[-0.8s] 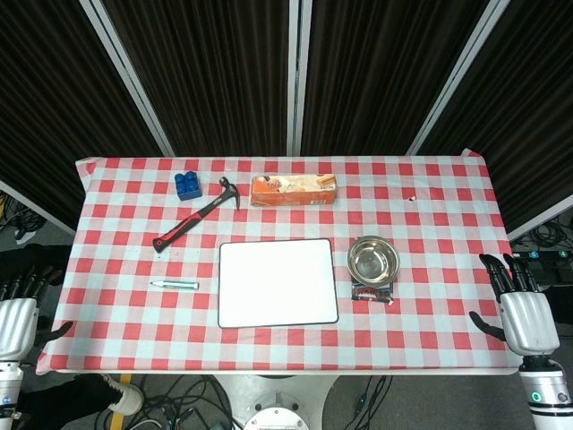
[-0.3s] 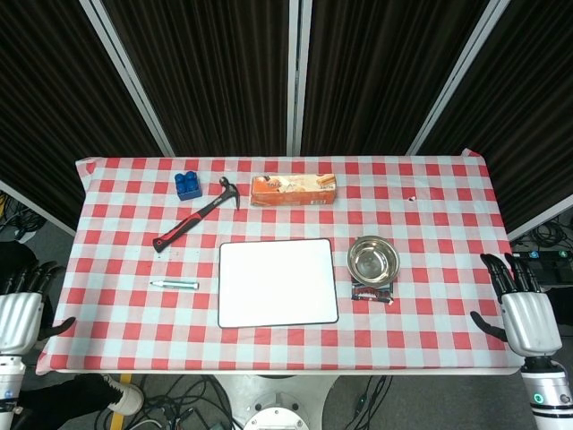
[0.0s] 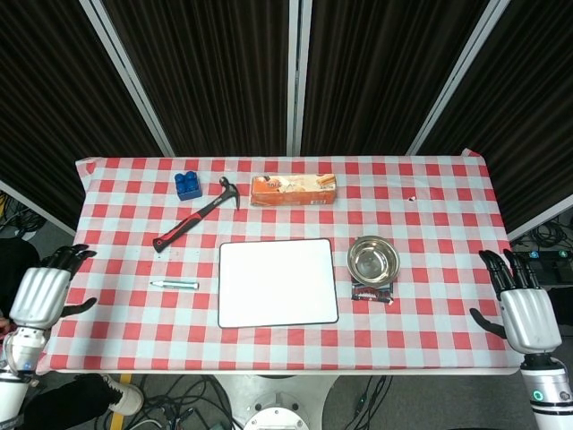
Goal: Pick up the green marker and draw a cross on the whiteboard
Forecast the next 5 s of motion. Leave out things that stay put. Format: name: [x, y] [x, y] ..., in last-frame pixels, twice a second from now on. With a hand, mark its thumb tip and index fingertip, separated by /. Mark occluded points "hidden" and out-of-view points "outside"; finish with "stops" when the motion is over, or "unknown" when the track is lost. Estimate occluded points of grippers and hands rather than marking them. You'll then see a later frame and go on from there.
green marker: [175, 285] [175, 285] [175, 285] [176, 285] [182, 287] [204, 281] [225, 276] [236, 274] [244, 275] [259, 270] [258, 268]
left robot hand: [96, 299]/[96, 253] [141, 288]/[145, 260] [166, 288]/[172, 268] [177, 293]/[185, 275] [188, 293]/[193, 277] [211, 284]/[211, 270] [232, 278]/[232, 265] [244, 276]/[244, 264] [252, 277]/[252, 266] [267, 273]/[267, 261] [266, 270]/[266, 258]
right robot hand: [471, 309]/[480, 252] [473, 308]/[482, 250] [475, 307]/[484, 249] [477, 307]/[487, 249] [477, 309]/[487, 251] [476, 308]/[485, 249] [476, 309]/[484, 250] [478, 309]/[487, 250] [481, 308]/[491, 250] [485, 308]/[496, 249] [485, 307]/[496, 248]

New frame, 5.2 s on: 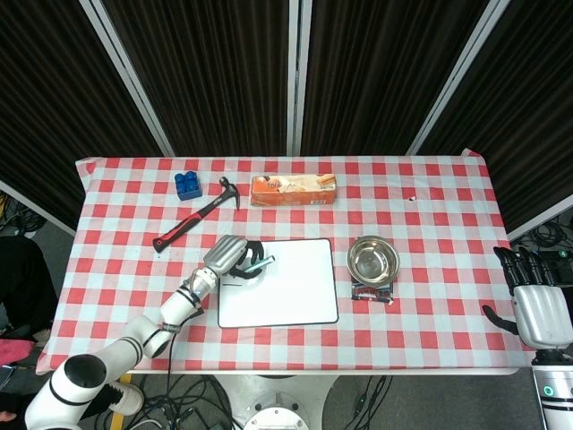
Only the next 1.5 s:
green marker: [253, 268] [254, 284] [239, 271] [192, 270]
left robot hand: [261, 270]/[261, 258] [262, 288]/[262, 276] [247, 275]/[247, 262] [198, 274]/[201, 263]

